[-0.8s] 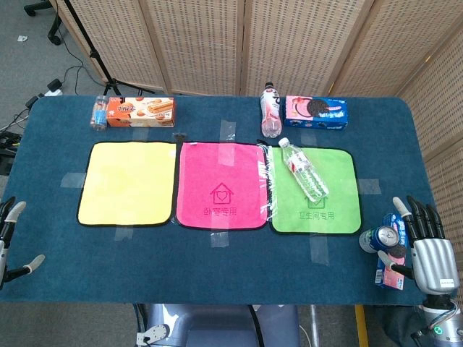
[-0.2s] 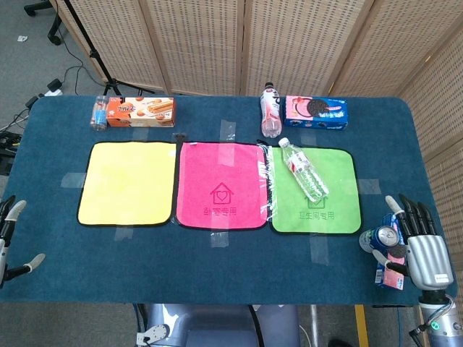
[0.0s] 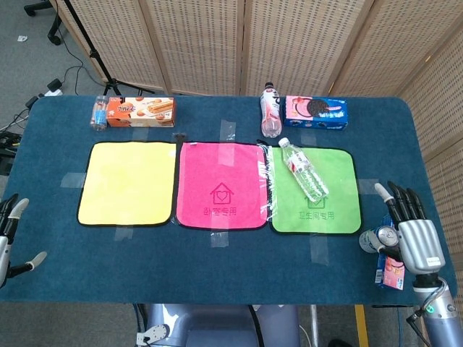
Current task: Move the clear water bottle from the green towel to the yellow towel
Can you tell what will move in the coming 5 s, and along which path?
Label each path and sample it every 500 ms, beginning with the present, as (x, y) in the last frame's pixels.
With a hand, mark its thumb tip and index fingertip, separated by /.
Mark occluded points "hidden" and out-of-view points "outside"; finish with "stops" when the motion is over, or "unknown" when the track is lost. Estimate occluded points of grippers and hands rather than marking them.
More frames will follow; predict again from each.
clear water bottle: (305, 171) (305, 171) (305, 171) (305, 171) (294, 172) (269, 176) (246, 180) (226, 184) (218, 185) (214, 186) (214, 186)
left robot hand: (46, 252)/(28, 200) (46, 244)/(27, 191) (47, 240)/(28, 187) (47, 239)/(28, 185) (45, 239)/(26, 185) (43, 239)/(23, 186) (43, 239)/(22, 186) (43, 239)/(22, 186) (44, 239)/(25, 185) (48, 236)/(31, 183) (77, 222)/(75, 170)
right robot hand: (368, 232)/(376, 184) (357, 186)/(344, 145) (344, 163)/(328, 142) (325, 167)/(314, 151) (305, 174)/(297, 159) (280, 179)/(272, 163) (259, 183)/(249, 167) (240, 185)/(227, 169) (241, 181)/(225, 164) (256, 182)/(240, 155) (323, 209)/(332, 154)

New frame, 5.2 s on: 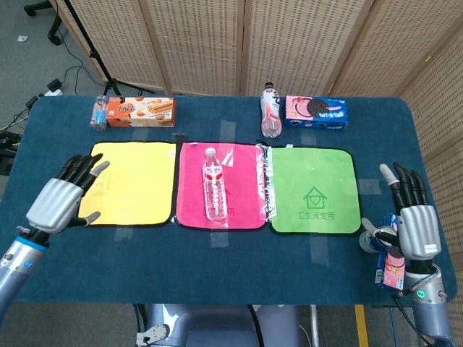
clear water bottle: (214, 186) (214, 186) (214, 186) (214, 186) (214, 186) (207, 185) (187, 183) (164, 181) (146, 180) (133, 181) (126, 181)
left robot hand: (99, 213)/(109, 163) (187, 199)/(216, 173) (231, 196)/(257, 183) (231, 202)/(255, 192) (224, 204)/(248, 195) (211, 204)/(233, 195) (189, 201)/(211, 192) (167, 198)/(188, 188) (148, 197)/(168, 186) (135, 195)/(153, 184) (124, 192)/(141, 180)
right robot hand: (362, 219)/(381, 166) (378, 227)/(407, 173) (387, 222)/(420, 168) (390, 223)/(421, 168) (381, 233)/(397, 179) (377, 236)/(388, 182) (376, 237)/(387, 182) (375, 237)/(385, 182) stops

